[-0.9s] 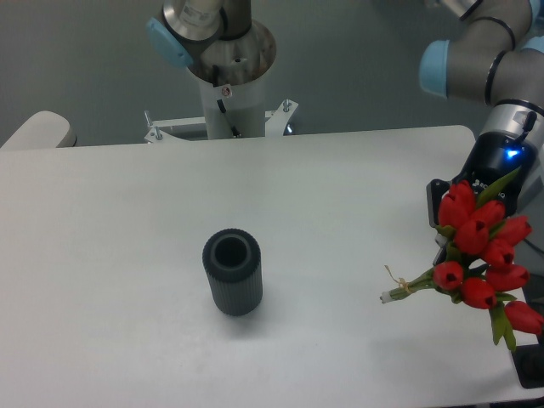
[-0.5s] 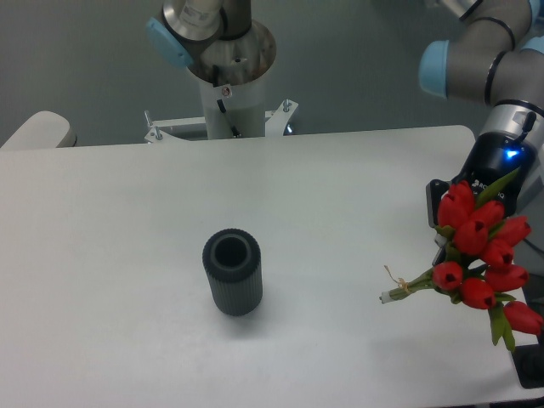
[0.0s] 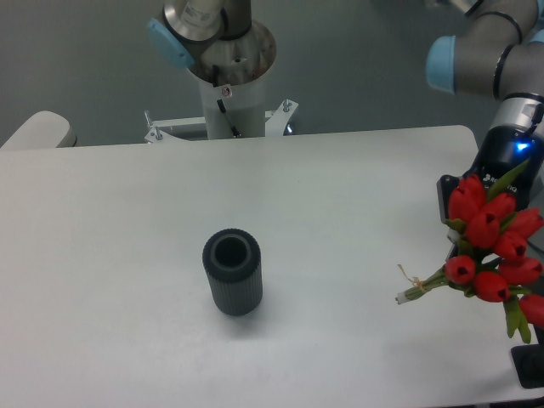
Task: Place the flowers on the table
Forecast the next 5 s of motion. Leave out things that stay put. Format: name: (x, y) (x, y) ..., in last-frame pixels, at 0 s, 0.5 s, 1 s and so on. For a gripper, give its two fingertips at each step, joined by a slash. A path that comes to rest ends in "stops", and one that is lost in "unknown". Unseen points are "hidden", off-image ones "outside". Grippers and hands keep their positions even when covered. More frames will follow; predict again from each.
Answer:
red tulip bouquet: (490, 252) (497, 241) (465, 240) (421, 240) (393, 230) (373, 224) (352, 219) (334, 213) (323, 208) stops
gripper: (472, 269)/(451, 260) (489, 257)/(467, 249) (470, 241)/(450, 236) (440, 232)/(424, 226) (408, 223)/(397, 214) (364, 210)/(355, 201) (364, 205)/(355, 195) (359, 213)/(346, 197) (376, 222)/(351, 194) (399, 249)/(369, 217) (414, 285)/(378, 250)

